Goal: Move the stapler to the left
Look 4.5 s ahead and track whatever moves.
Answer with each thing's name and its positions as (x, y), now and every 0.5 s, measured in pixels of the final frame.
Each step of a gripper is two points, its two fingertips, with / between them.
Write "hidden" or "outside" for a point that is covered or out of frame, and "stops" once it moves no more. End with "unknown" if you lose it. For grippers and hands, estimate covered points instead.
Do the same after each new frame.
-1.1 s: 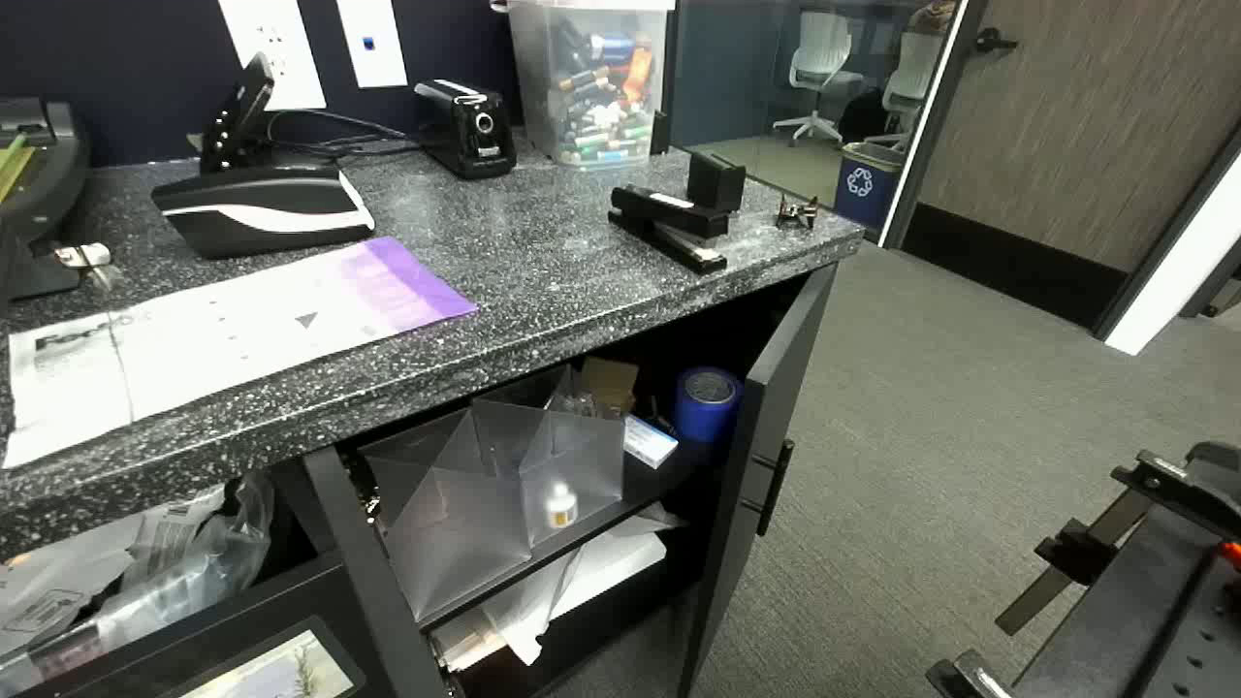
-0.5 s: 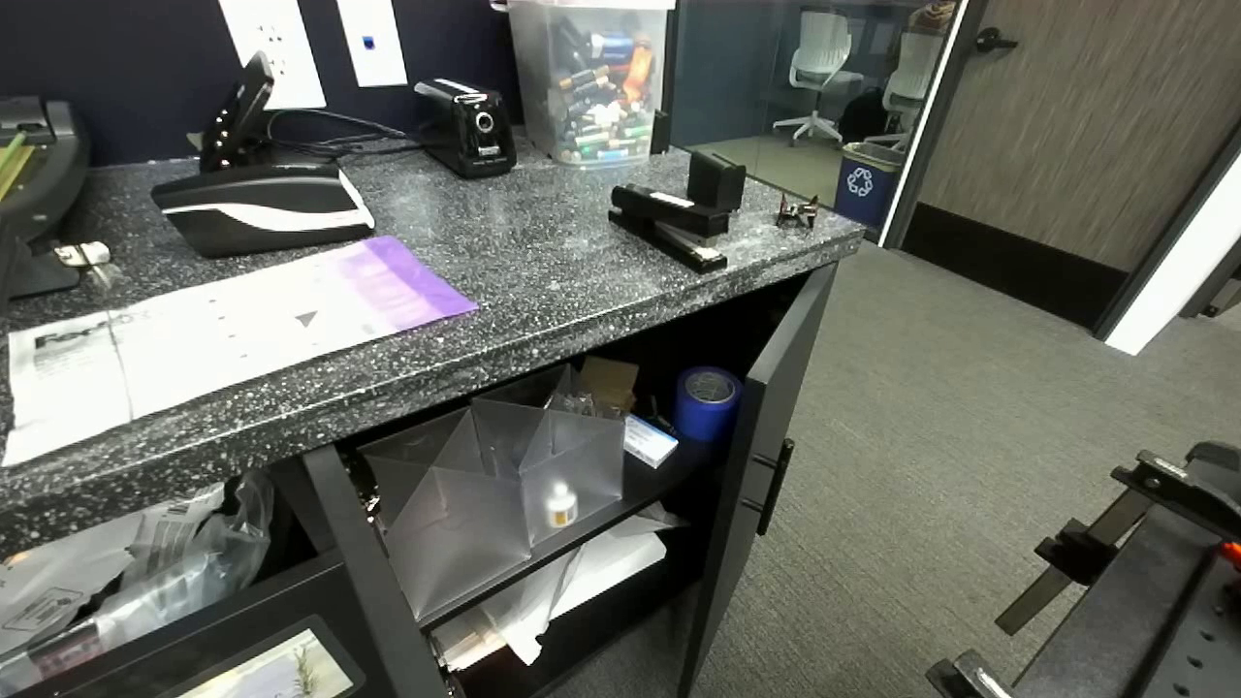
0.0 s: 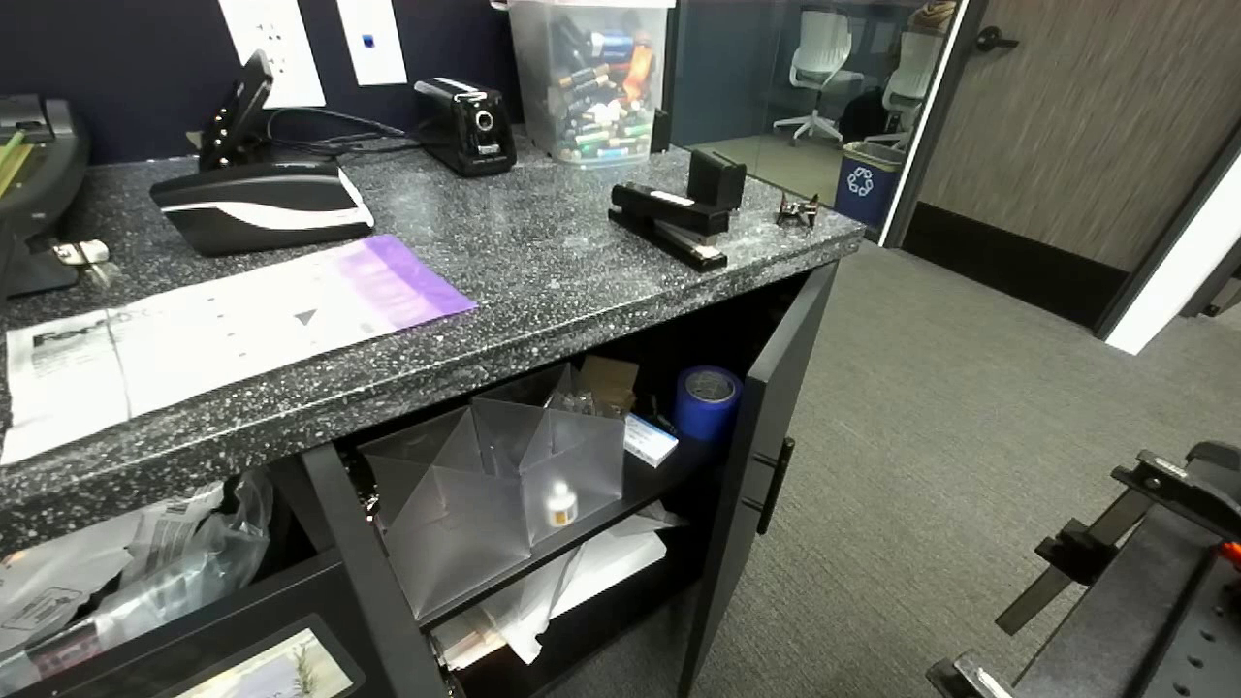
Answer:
black stapler: (669, 225) (669, 225) (669, 225) (669, 225) (668, 224) (667, 221) (661, 205) (637, 214) (608, 234) (578, 254)
gripper: outside (1053, 103)/(990, 126) (852, 148)/(788, 167) (741, 173)/(678, 187) (681, 207)/(616, 222) (660, 222)/(614, 234) (657, 212)/(632, 219) (630, 139)/(596, 142) (582, 245)/(548, 252) (570, 255)/(538, 264)

